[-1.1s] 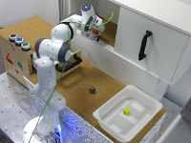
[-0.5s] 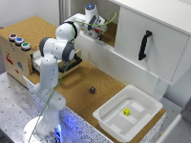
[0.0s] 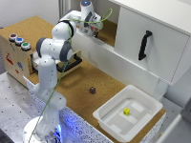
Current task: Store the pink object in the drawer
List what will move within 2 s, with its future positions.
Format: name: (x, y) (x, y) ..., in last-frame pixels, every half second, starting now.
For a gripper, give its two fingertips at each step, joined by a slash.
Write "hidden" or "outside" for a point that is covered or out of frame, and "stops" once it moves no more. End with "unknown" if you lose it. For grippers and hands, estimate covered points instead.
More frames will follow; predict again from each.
pink block: (93, 28) (82, 29) (68, 42) (62, 51) (60, 57)
gripper: (95, 28)/(91, 27) (85, 28)/(82, 27) (70, 40)/(66, 38) (64, 51)/(61, 50) (63, 55)/(60, 53)

